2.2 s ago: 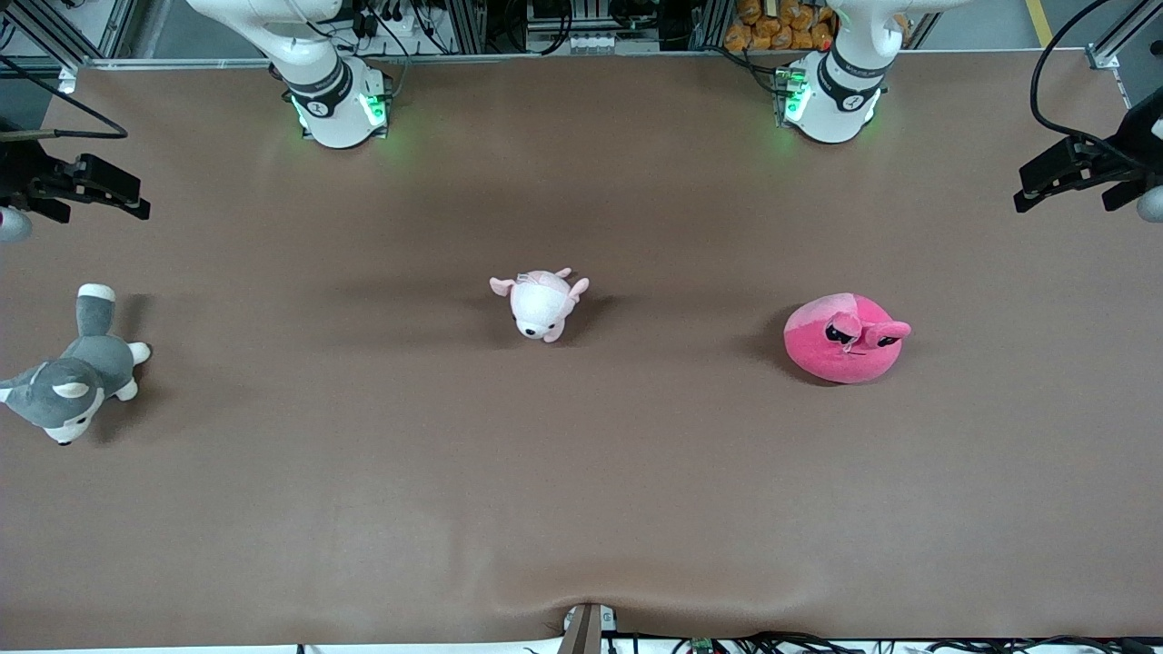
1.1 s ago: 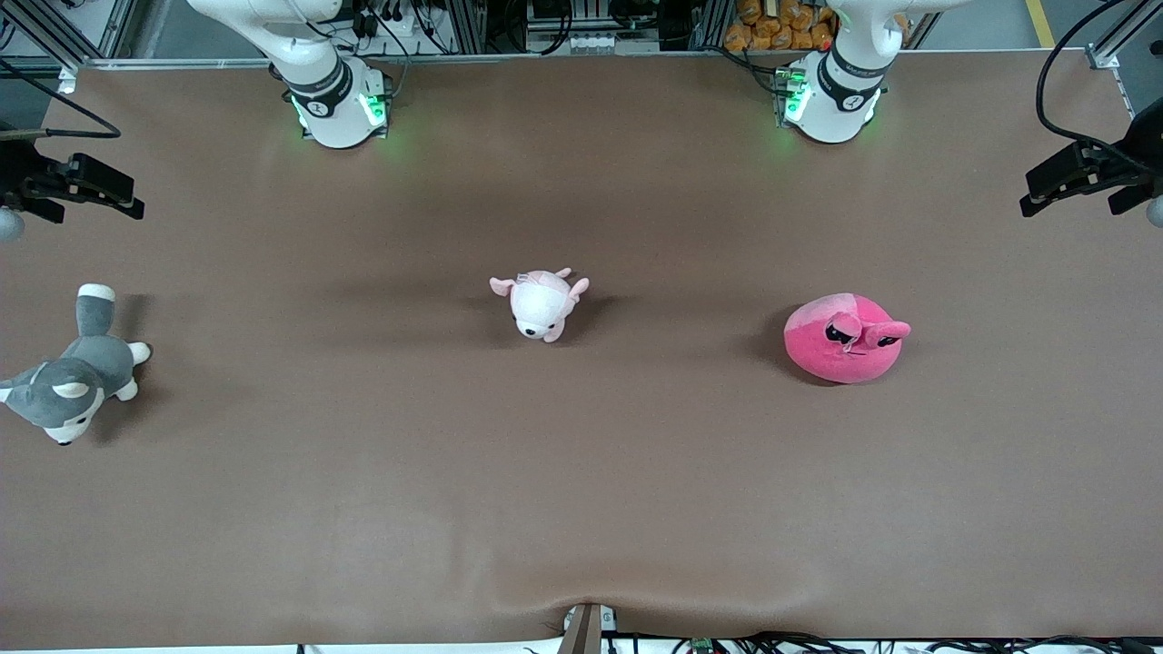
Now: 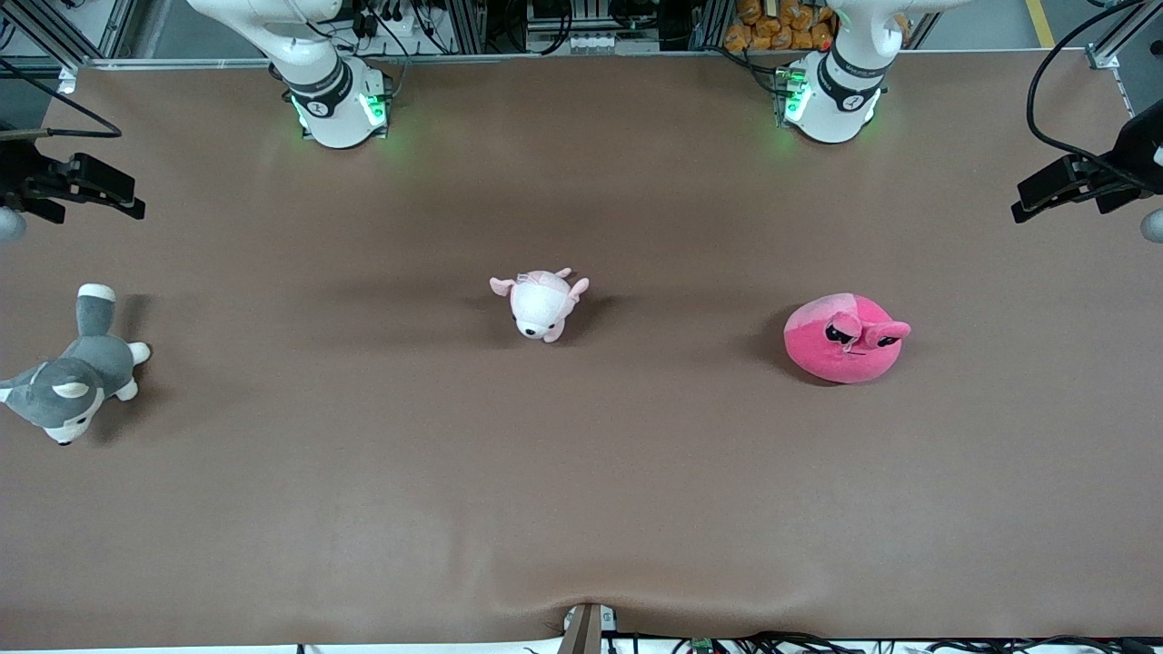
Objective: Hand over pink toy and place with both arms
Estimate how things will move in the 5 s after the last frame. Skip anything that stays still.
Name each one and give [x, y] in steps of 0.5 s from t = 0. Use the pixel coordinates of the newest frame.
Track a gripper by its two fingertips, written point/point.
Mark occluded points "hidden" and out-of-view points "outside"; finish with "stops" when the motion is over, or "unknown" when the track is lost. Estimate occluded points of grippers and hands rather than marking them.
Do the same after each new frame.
robot's left gripper: [1021, 219]/[1100, 208] [1015, 225]/[1090, 210] [1010, 235]/[1079, 209] [1005, 262]/[1062, 224] [990, 281]/[1033, 234] [957, 307]/[983, 254] [956, 315]/[983, 262] [967, 326]/[994, 271] [957, 335]/[969, 276] [934, 336]/[936, 278] [913, 342]/[910, 287]

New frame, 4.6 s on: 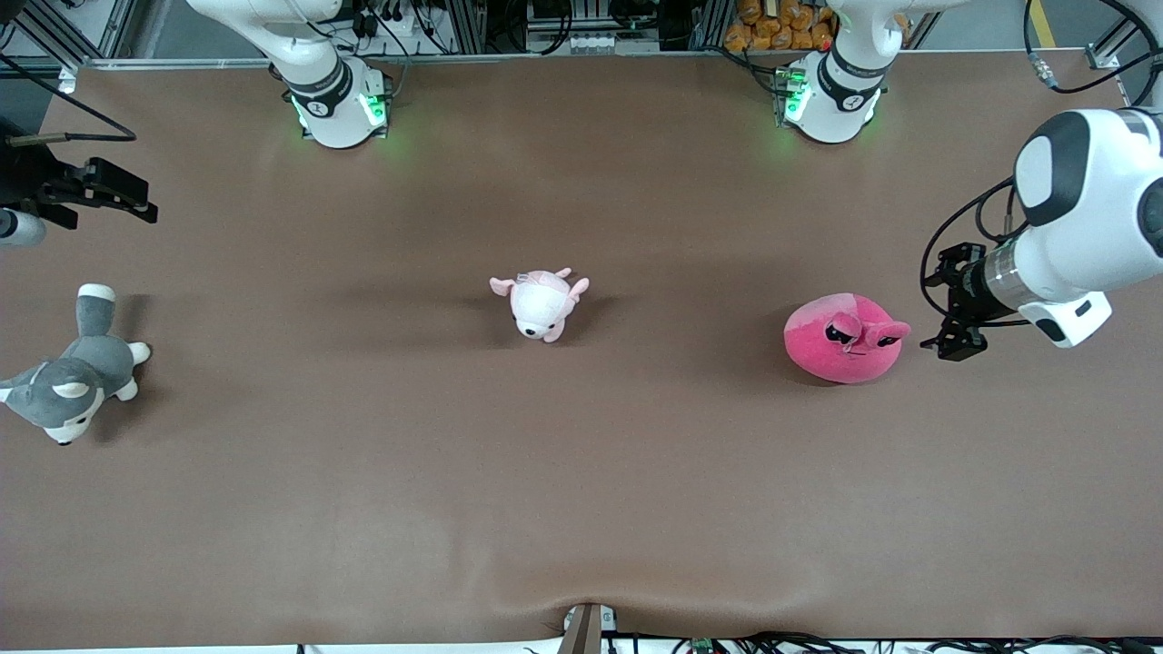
round pink plush toy: [845, 338] [845, 338] [845, 338] [845, 338] [844, 338] [848, 346] [840, 347] [757, 321] [676, 281] [621, 253] [550, 231]
robot's left gripper: [929, 339]/[928, 282] [907, 342]/[905, 288] [906, 350]/[901, 298] [901, 350]/[896, 300] [894, 343]/[891, 308] [888, 334]/[888, 327] [886, 326]/[885, 319] [801, 300]/[800, 293] [700, 246]/[699, 238] [641, 213]/[639, 205] [580, 198]/[578, 190]
robot's right gripper: [79, 222]/[152, 216] [79, 221]/[152, 215] [72, 221]/[145, 217] [73, 226]/[145, 223] [82, 251]/[154, 248] [78, 261]/[151, 257] [77, 264]/[150, 260] [78, 264]/[150, 260] [165, 257]/[225, 260] [312, 272]/[357, 283] [396, 288]/[432, 309]

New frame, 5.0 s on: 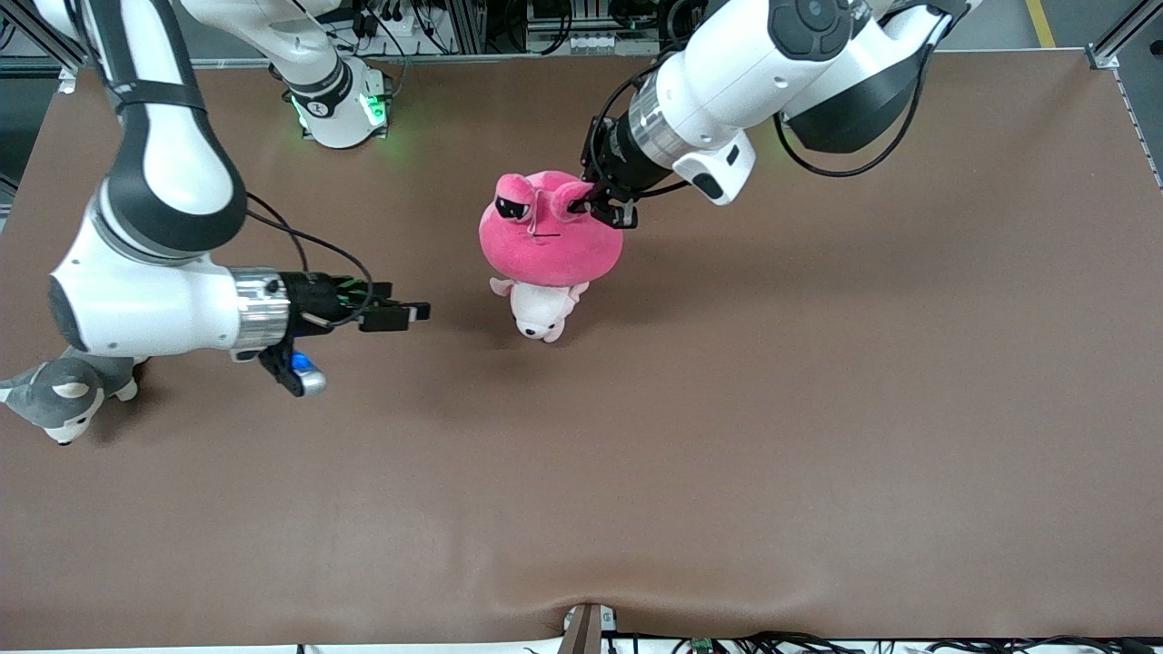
round pink plush toy: [551, 231] [524, 225] [522, 237] [525, 241] [528, 245] [506, 258] [442, 279] [375, 308] [340, 319] [322, 324] [308, 331]
robot's left gripper: [581, 198]/[579, 191] [548, 193]/[547, 186] [542, 203]/[541, 196] [543, 204]/[541, 197] [545, 207]/[543, 199] [558, 223]/[553, 200] [665, 249]/[662, 182] [833, 259]/[872, 205] [939, 278]/[1004, 244] [964, 278]/[1034, 253] [960, 279]/[1032, 257]
robot's right gripper: [394, 289]/[429, 309] [427, 234]/[461, 261] [436, 200]/[471, 229] [464, 196]/[497, 230] [497, 199]/[512, 212] [499, 208]/[503, 212] [430, 238]/[434, 242] [355, 266]/[358, 269] [313, 282]/[316, 284] [286, 285]/[288, 286] [278, 289]/[287, 293]

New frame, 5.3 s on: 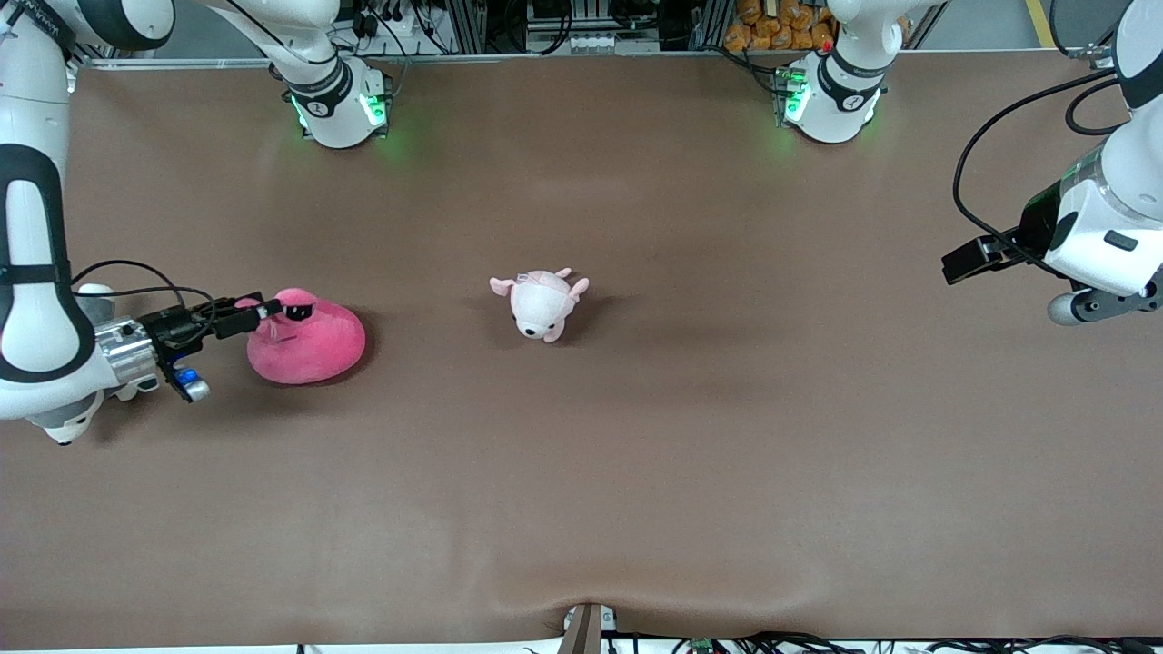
robot's left gripper: [955, 278]/[1027, 257] [955, 280]/[1027, 260] [942, 279]/[1015, 260] [942, 282]/[1019, 271] [967, 252]/[1045, 245] [966, 251]/[1044, 245] [978, 231]/[1058, 224] [976, 229]/[1055, 222] [990, 231]/[1068, 222] [979, 208]/[1057, 201] [965, 213]/[1042, 207]
robot's right gripper: [262, 296]/[279, 303] [236, 321]/[264, 322] [232, 343]/[278, 328] [175, 310]/[235, 293] [109, 253]/[178, 253] [79, 223]/[151, 226] [81, 225]/[154, 228] stops

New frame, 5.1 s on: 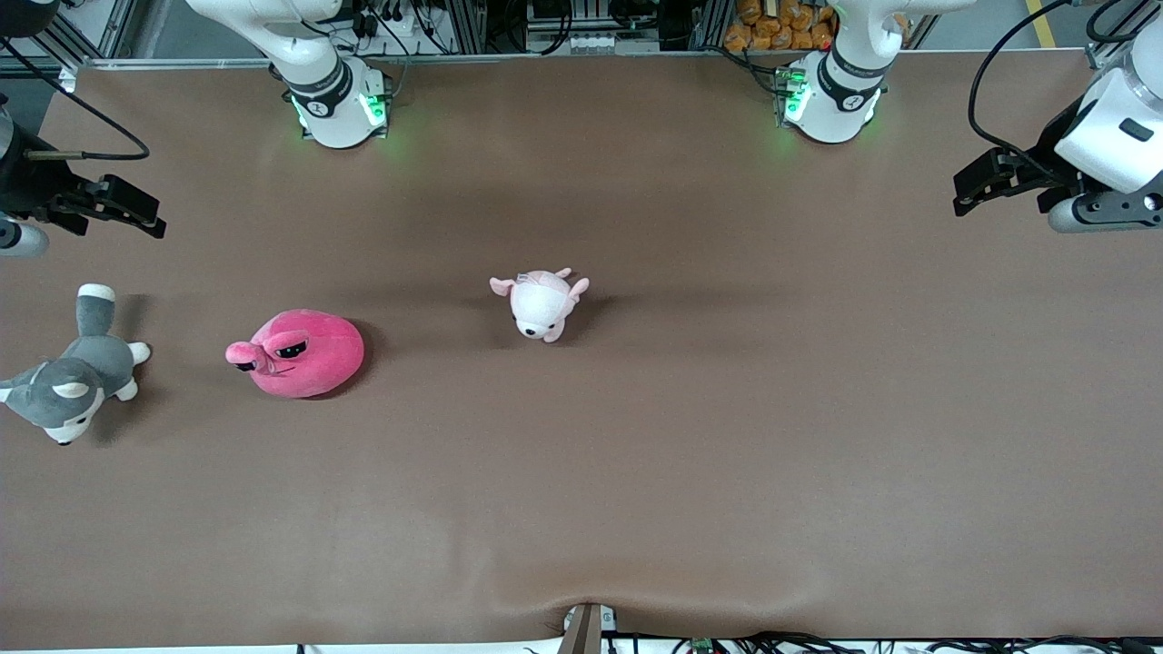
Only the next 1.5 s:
robot's left gripper: [963, 213]/[1041, 208] [969, 213]/[1048, 208] [987, 216]/[1066, 209] [990, 215]/[1070, 208]

